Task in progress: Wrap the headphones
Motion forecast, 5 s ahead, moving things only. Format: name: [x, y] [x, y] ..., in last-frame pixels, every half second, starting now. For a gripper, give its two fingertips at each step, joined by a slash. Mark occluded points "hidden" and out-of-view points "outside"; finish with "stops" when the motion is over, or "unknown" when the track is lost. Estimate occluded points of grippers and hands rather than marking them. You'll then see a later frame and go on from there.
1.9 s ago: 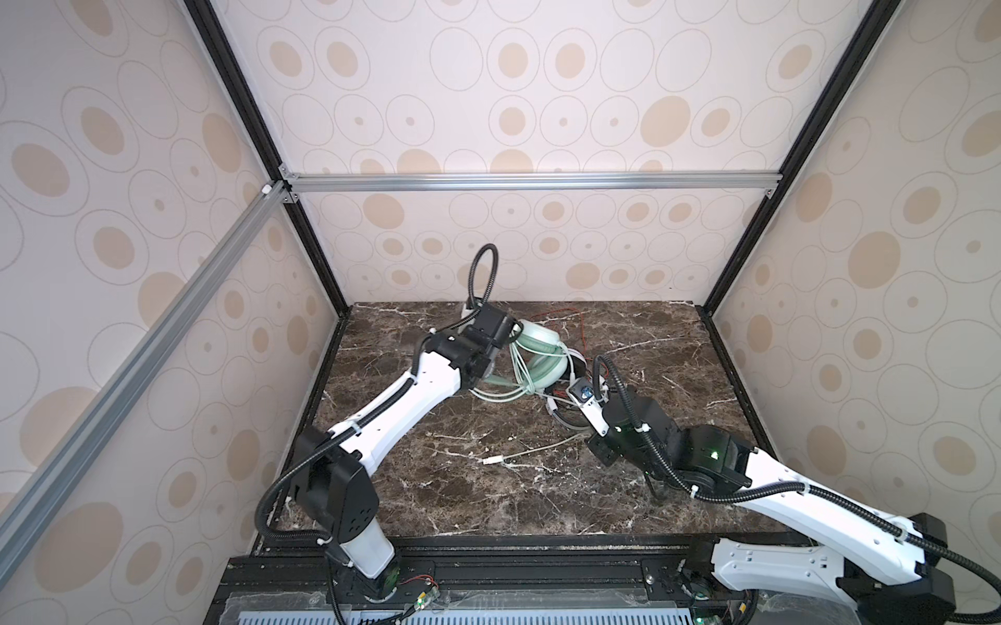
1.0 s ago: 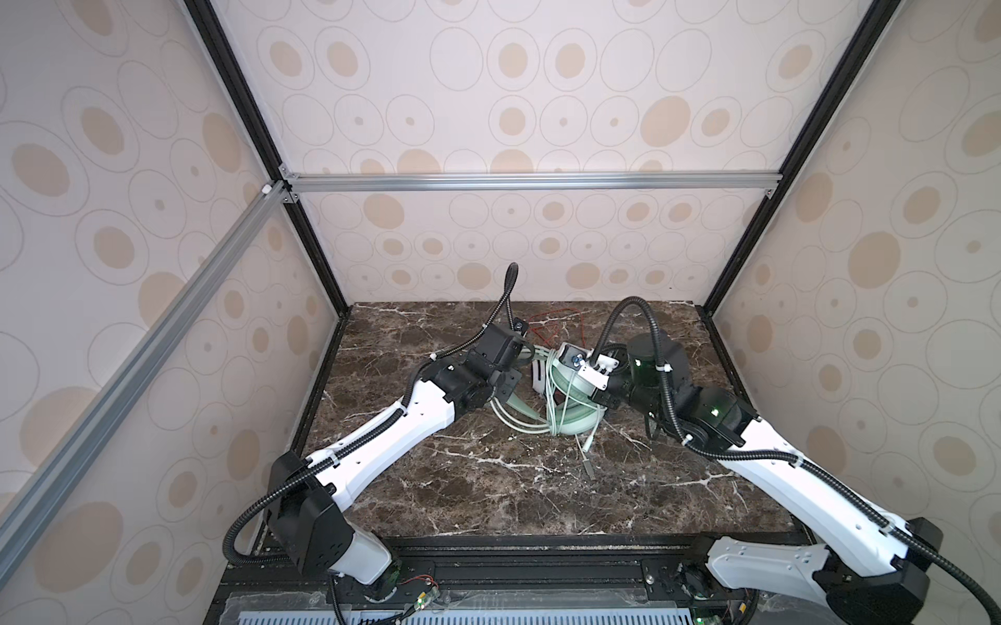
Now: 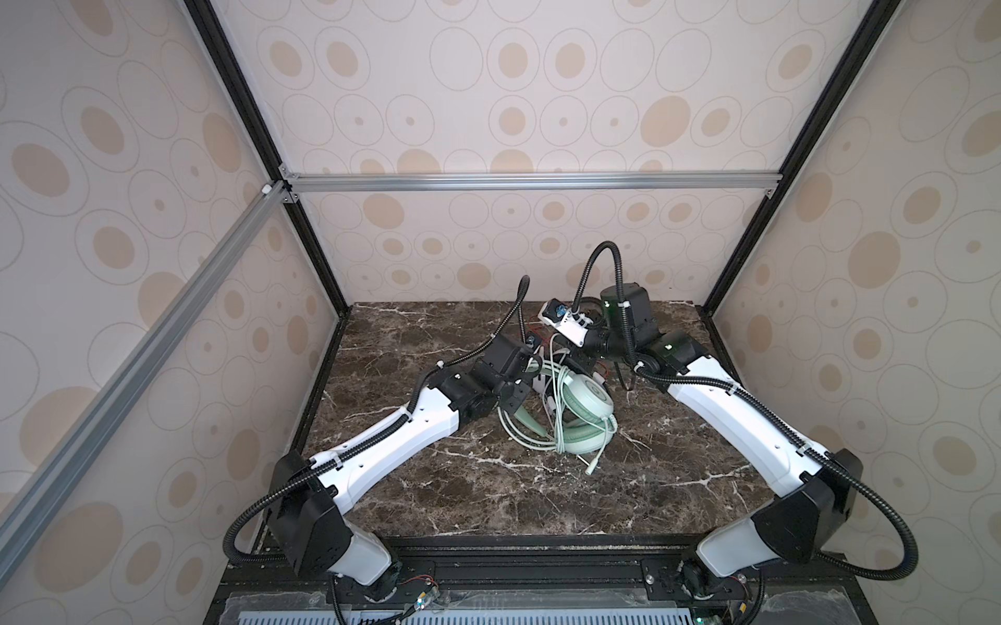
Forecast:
mint green headphones: [563, 408] [565, 402] [567, 395] [569, 389] [575, 358] [580, 339] [584, 329] [585, 326] stops
robot's left gripper: [513, 380]/[515, 381] [513, 377]/[516, 379] [522, 382]/[524, 383] [517, 358]/[519, 359] [516, 328]/[519, 329] [519, 312]/[521, 314] [523, 306]/[526, 307] stops
robot's right gripper: [551, 337]/[553, 333] [570, 337]/[571, 337] [569, 338]/[582, 328] [590, 390]/[610, 378] [587, 441]/[605, 430] [571, 433]/[592, 419] [553, 415]/[574, 400] [548, 400]/[566, 385] [549, 405]/[560, 393] stops

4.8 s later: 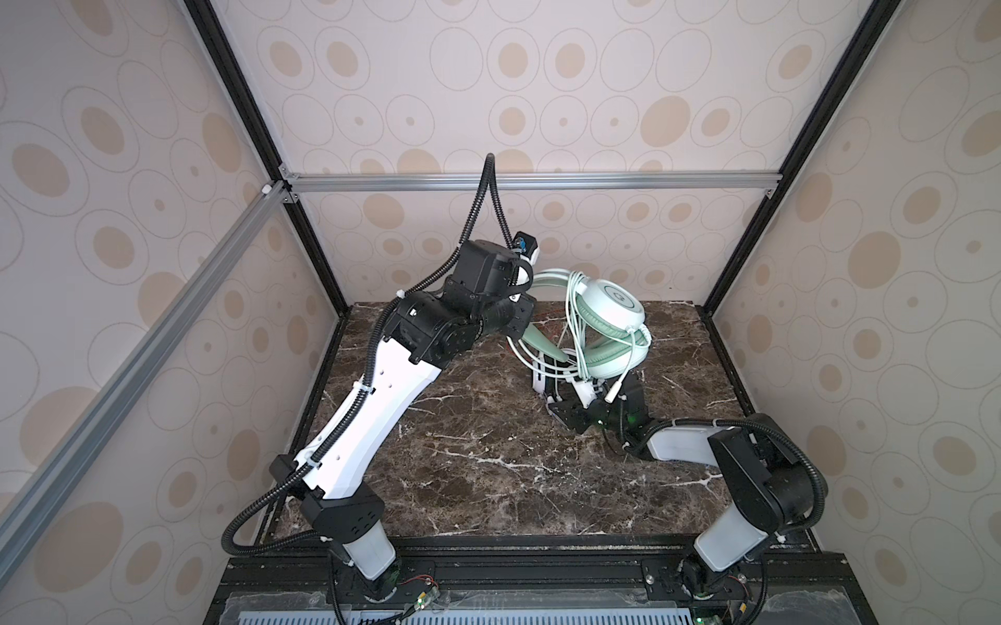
mint green headphones: [583, 325] [572, 318] [560, 311] [545, 310] [531, 328] [532, 388] [551, 423] [569, 457] stops
robot's left gripper: [521, 299]/[524, 300] [518, 297]/[521, 298] [495, 287]/[498, 288] [477, 288]/[479, 289] [458, 307]/[461, 308] [476, 363]/[479, 365] [512, 400]/[514, 402] [526, 416]/[528, 419] [524, 420]/[526, 422] stops
robot's right gripper: [549, 404]/[558, 395] [555, 404]/[557, 402] [563, 419]/[565, 417] [564, 462]/[566, 459] [573, 441]/[576, 438] [590, 405]/[592, 402] [586, 405]/[587, 401] [586, 411]/[586, 407] [580, 414]/[580, 410] stops

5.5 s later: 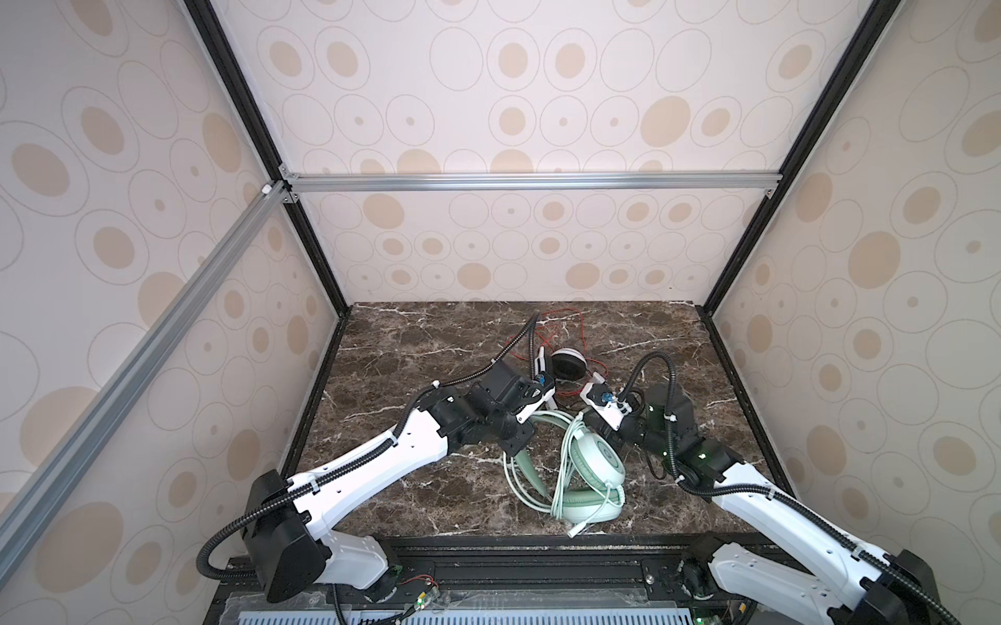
mint green headphones: [569, 469] [574, 431] [526, 379] [479, 338] [439, 340] [424, 344] stops
robot's left gripper: [527, 427]/[529, 429] [528, 402]/[530, 403] [501, 371]/[503, 372] [435, 351]/[437, 351] [405, 365]/[407, 364] [398, 372]/[400, 371] [395, 375]/[405, 368] [383, 371]/[413, 351] [434, 320]/[474, 314] [422, 316]/[465, 315] [410, 325]/[456, 326]
robot's right gripper: [577, 413]/[586, 400] [605, 391]/[630, 382] [606, 403]/[633, 403] [605, 402]/[631, 403] [602, 404]/[628, 405] [601, 404]/[627, 405] [602, 404]/[628, 404] [602, 403]/[628, 403] [600, 402]/[626, 401] [538, 391]/[570, 377] [490, 353]/[518, 333]

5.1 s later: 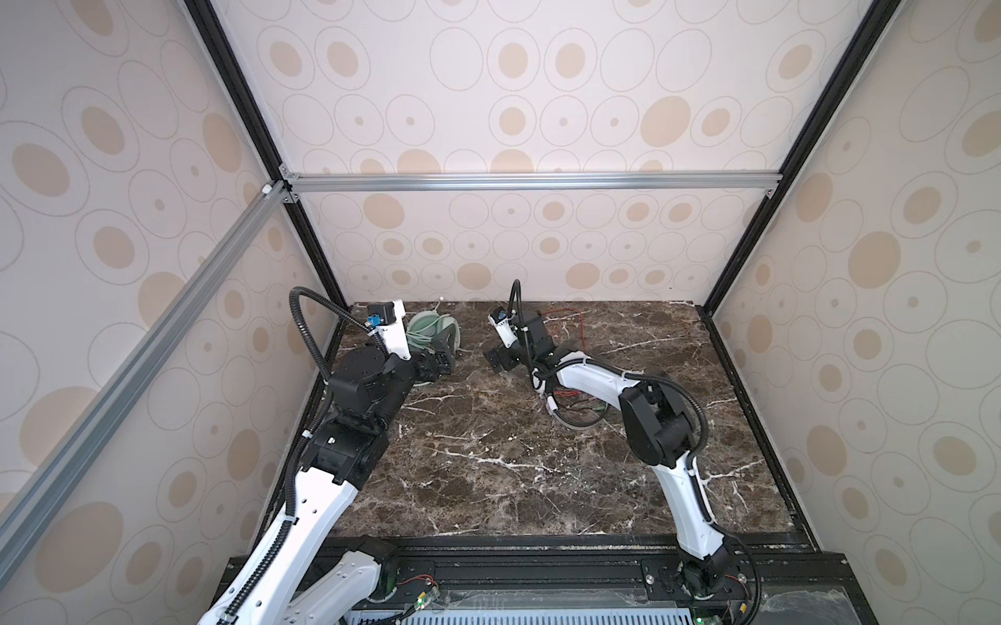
robot's left gripper: [408, 326]/[454, 327] [400, 326]/[448, 327] [393, 328]/[441, 326] [386, 329]/[435, 325] stops
robot's right gripper: [484, 350]/[511, 330] [482, 337]/[509, 321] [484, 334]/[513, 322] [499, 330]/[523, 323] [466, 317]/[491, 296] [475, 355]/[497, 334] [473, 344]/[496, 324] [467, 345]/[491, 324] [467, 343]/[492, 322] [471, 344]/[496, 323] [502, 329]/[534, 309]

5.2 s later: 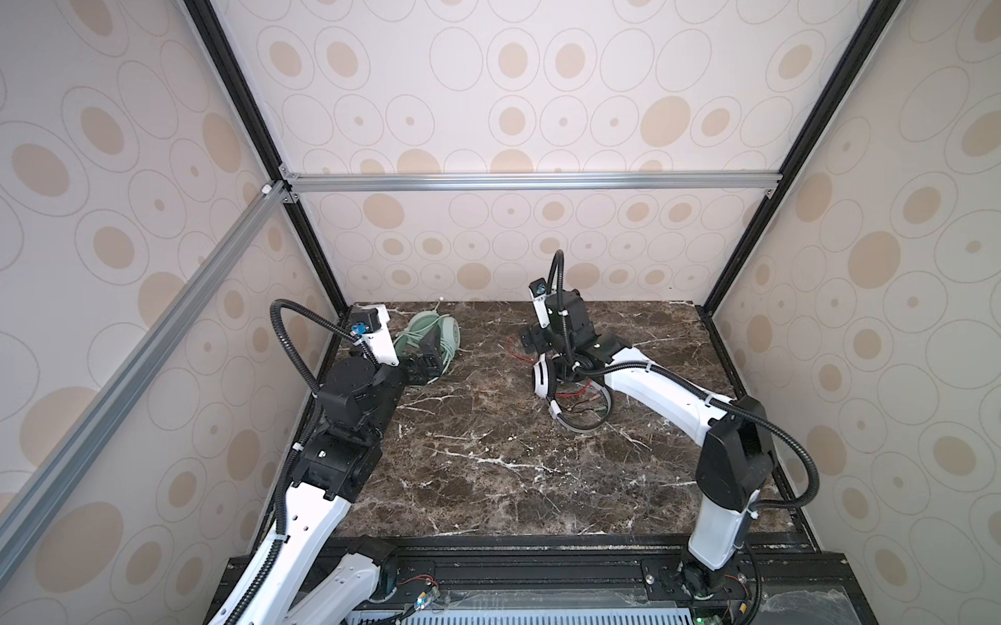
white and black headphones with red cable: [569, 386] [569, 386] [570, 386] [572, 387] [579, 390] [586, 394] stops
robot's left gripper: [389, 329]/[438, 328] [387, 333]/[434, 330] [389, 335]/[436, 332] [394, 335]/[440, 334] [394, 335]/[441, 334] [395, 335]/[441, 334] [395, 335]/[441, 334] [395, 335]/[442, 335] [397, 334]/[443, 335] [409, 334]/[453, 336] [469, 347]/[506, 355]
robot's right gripper: [521, 323]/[557, 306] [571, 366]/[604, 354] [566, 371]/[592, 359] [557, 365]/[575, 349] [571, 363]/[584, 356] [608, 375]/[622, 378] [612, 379]/[633, 389] [599, 376]/[629, 380] [602, 382]/[632, 383] [606, 381]/[621, 382] [618, 376]/[633, 381]

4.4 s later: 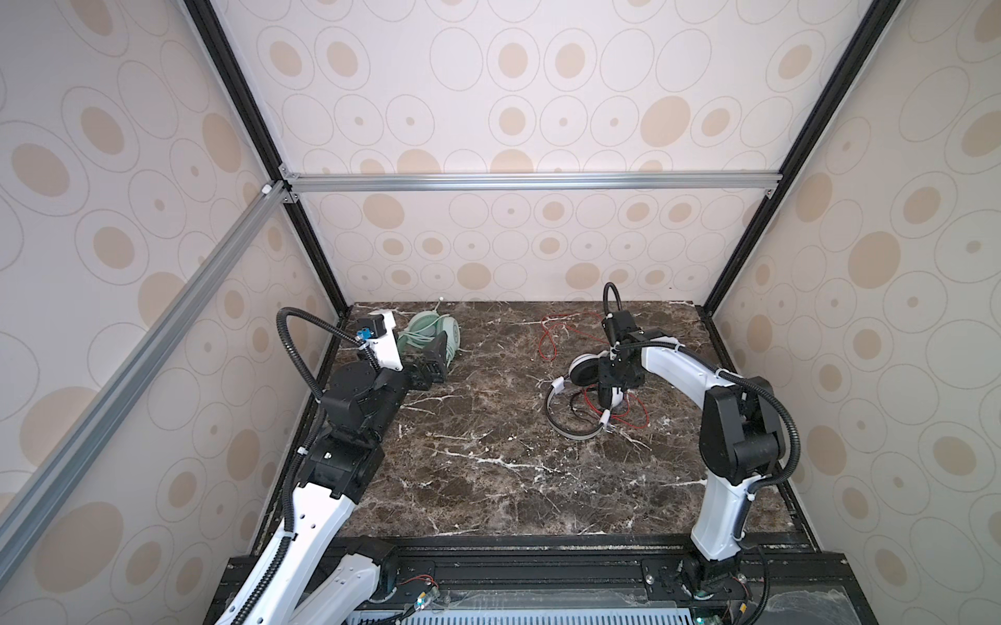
white and black headphones with red cable: [586, 395] [591, 397] [594, 383] [595, 375] [594, 374] [593, 374] [581, 375] [565, 377] [533, 370] [531, 376] [522, 377]
robot's left gripper: [401, 333]/[447, 335] [456, 345]/[494, 352] [514, 369]/[551, 378] [528, 397]/[559, 390] [529, 408]/[556, 394] [544, 406]/[557, 398] [552, 404]/[560, 399] [551, 399]/[553, 398] [496, 392]/[498, 391] [479, 386]/[481, 386] [478, 404]/[480, 403]
robot's right gripper: [605, 380]/[621, 381] [617, 376]/[633, 380] [621, 372]/[634, 379] [628, 363]/[641, 370] [615, 361]/[629, 367] [620, 366]/[634, 372] [622, 364]/[636, 370] [612, 363]/[641, 373] [637, 366]/[672, 368] [609, 384]/[637, 384] [608, 392]/[635, 391]

